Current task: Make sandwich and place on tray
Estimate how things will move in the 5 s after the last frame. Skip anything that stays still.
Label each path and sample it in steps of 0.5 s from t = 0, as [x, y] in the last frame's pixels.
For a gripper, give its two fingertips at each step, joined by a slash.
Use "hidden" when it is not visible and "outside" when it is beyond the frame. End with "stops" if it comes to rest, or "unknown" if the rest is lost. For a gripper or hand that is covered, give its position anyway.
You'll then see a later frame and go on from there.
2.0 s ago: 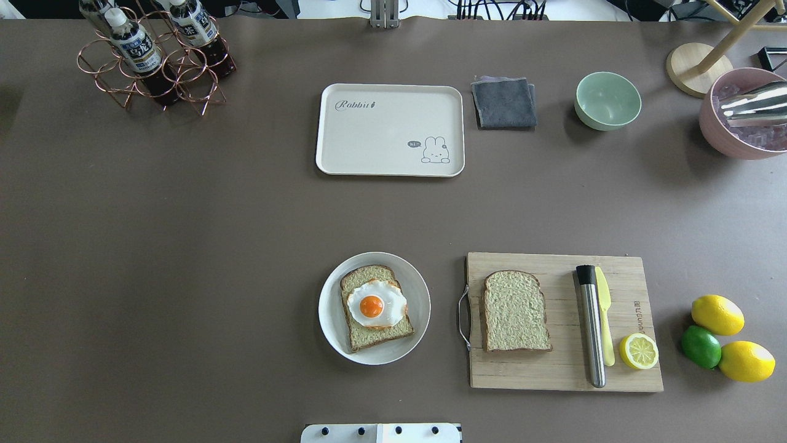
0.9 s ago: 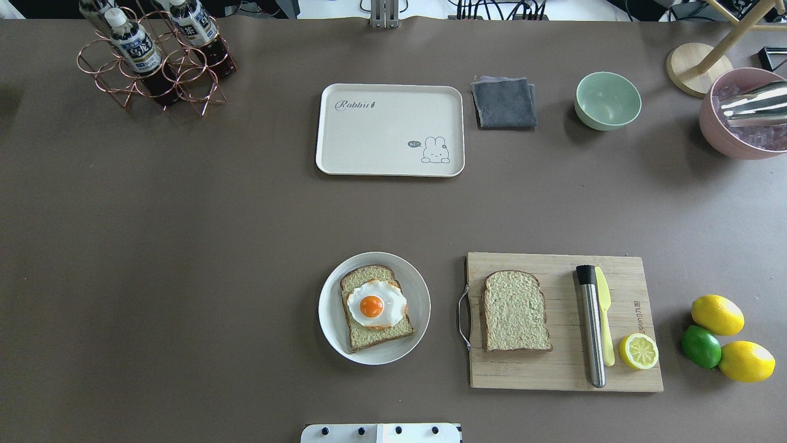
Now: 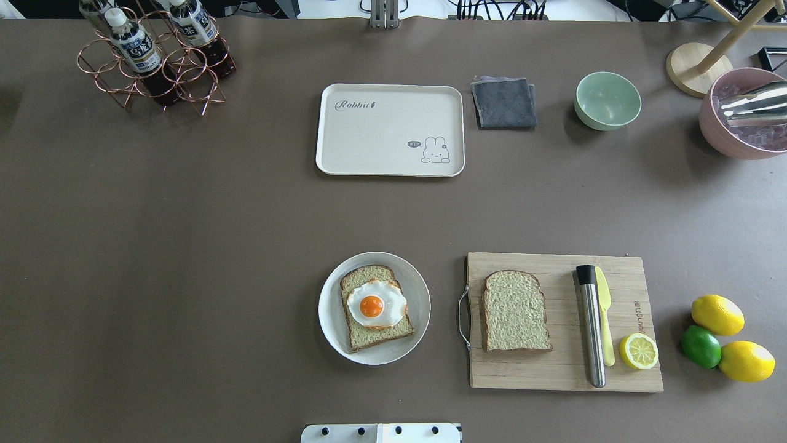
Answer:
robot's right gripper: outside outside outside outside outside outside [780, 161]/outside [662, 159]/[710, 154] [571, 195]/[617, 195] [535, 232]/[581, 234] [507, 278]/[553, 280]

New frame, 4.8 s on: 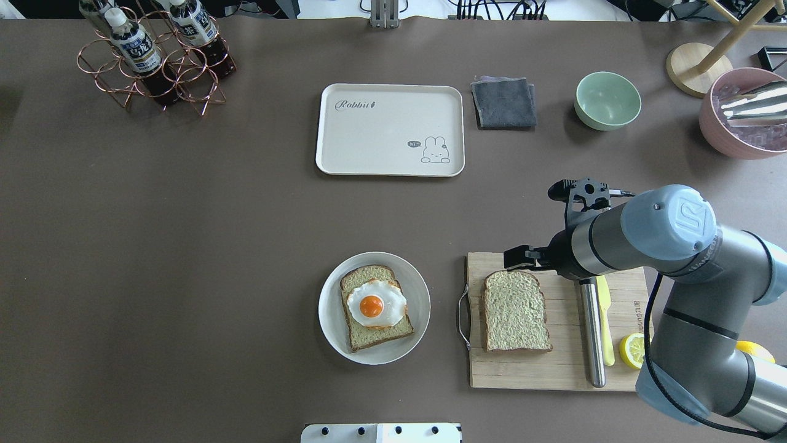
plain bread slice: [515, 313] [515, 313] [515, 313] [515, 313] [515, 313] [515, 313] [515, 313] [509, 310] [494, 294] [463, 284] [432, 292]
robot's right gripper: [515, 260]/[561, 263] [513, 295]/[559, 297] [523, 310]/[568, 311] [518, 313]/[556, 314] [515, 315]/[551, 315] [519, 315]/[554, 316] [523, 315]/[543, 316] [529, 304]/[532, 305] [513, 290]/[515, 290] [481, 280]/[483, 280] [461, 287]/[462, 288]

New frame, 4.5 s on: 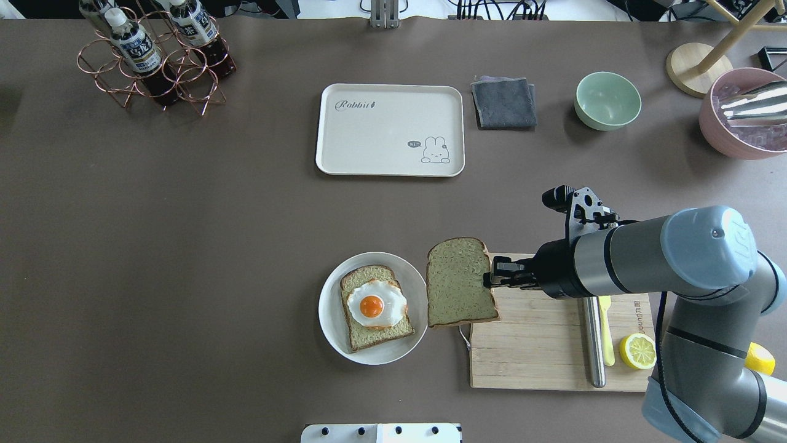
plain bread slice: [461, 283] [430, 292] [399, 302] [378, 306] [375, 300] [373, 294] [372, 298] [372, 302] stops
robot's right gripper: [480, 279]/[482, 280] [459, 288]/[461, 288] [430, 304]/[431, 304] [401, 308]/[403, 309] [397, 300]/[398, 300] [401, 296]/[403, 296] [405, 298]/[406, 299] [401, 306]/[402, 306] [400, 308]/[402, 309] [394, 297]/[417, 305] [393, 281]/[426, 294]

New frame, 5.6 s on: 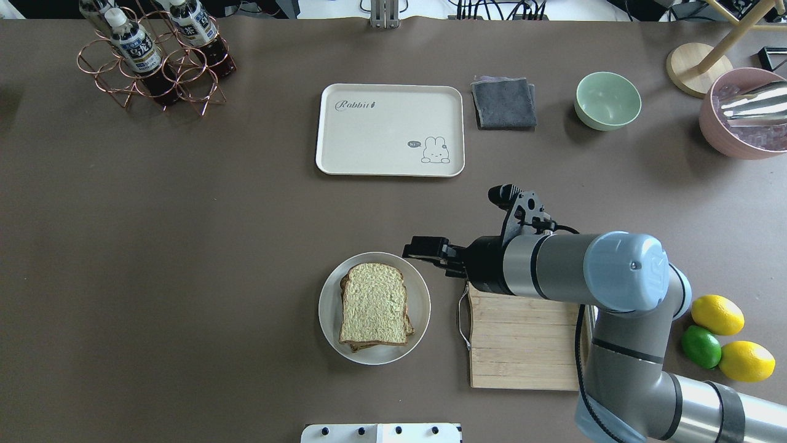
robot's left gripper: outside [12, 107]/[57, 111] [191, 146]/[231, 152] [297, 165]/[337, 171] [317, 169]/[356, 178] [307, 174]/[344, 186] [281, 181]/[314, 192] [290, 222]/[323, 227] [285, 241]/[319, 242] [296, 253]/[331, 254] [309, 274]/[342, 277]
robot's right gripper: [427, 230]/[468, 247] [479, 195]/[523, 210] [506, 189]/[551, 201] [515, 180]/[560, 193] [525, 174]/[569, 187] [533, 169]/[577, 183] [542, 170]/[587, 184] [571, 171]/[615, 183] [588, 172]/[633, 184] [631, 168]/[677, 177] [648, 161]/[693, 170]

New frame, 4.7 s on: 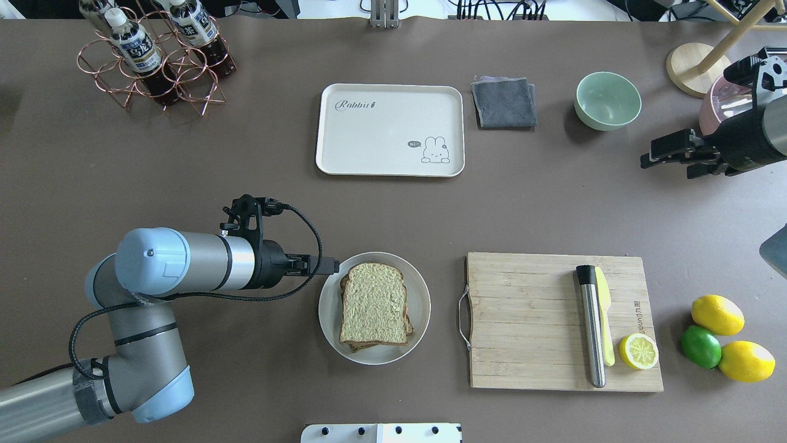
plain bread slice: [374, 305] [374, 305] [374, 305] [374, 305] [374, 305] [373, 344] [378, 324] [384, 301] [393, 271] [408, 223] [420, 174]
round white plate: [374, 308] [374, 308] [374, 308] [374, 308] [375, 308] [381, 313] [384, 294] [387, 272] [391, 245] [398, 204] [403, 161]
bread slice with egg topping: [375, 308] [375, 308] [375, 308] [375, 308] [376, 308] [384, 315] [388, 295] [390, 274] [394, 247] [402, 204] [407, 161]
robot's left gripper: [304, 265]/[339, 267] [311, 276]/[338, 278] [318, 286]/[330, 287] [323, 302]/[336, 303] [327, 312]/[339, 314] [332, 306]/[333, 307] [329, 297]/[330, 297] [332, 275]/[334, 275] [342, 251]/[343, 250] [349, 230]/[350, 229] [364, 194]/[365, 193]

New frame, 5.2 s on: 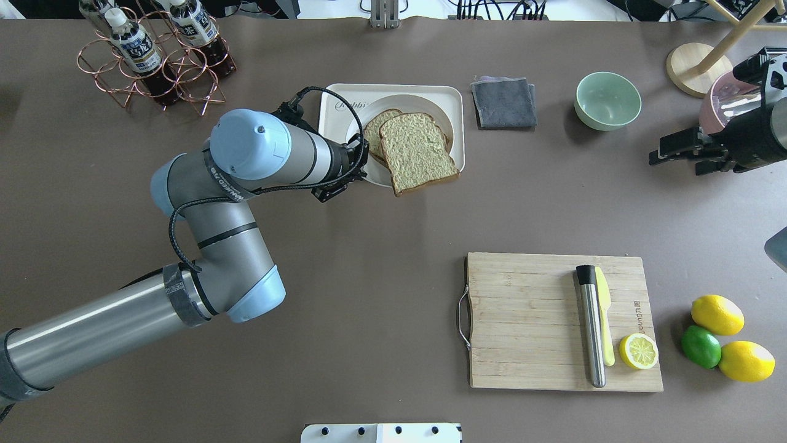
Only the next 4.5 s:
plain bread slice: [417, 153] [404, 121] [404, 118] [401, 120] [406, 132] stops
round white plate: [400, 140] [387, 110] [387, 106] [384, 109] [389, 118] stops
bread slice with egg topping: [405, 141] [391, 110] [392, 107] [388, 110] [393, 119] stops
robot's left gripper: [363, 177]/[364, 176] [353, 145]/[353, 144] [354, 140]/[355, 138] [354, 144]/[355, 143] [357, 152]/[358, 151] [351, 159]/[361, 149] [342, 160]/[372, 132] [333, 157]/[364, 128] [270, 165]/[311, 149] [209, 147]/[254, 141]
robot's right gripper: [652, 161]/[697, 170] [651, 162]/[696, 170] [650, 162]/[695, 170] [648, 161]/[693, 169] [648, 161]/[693, 169] [649, 162]/[694, 171] [649, 162]/[694, 171] [650, 162]/[695, 171] [655, 164]/[700, 171] [721, 167]/[769, 167]

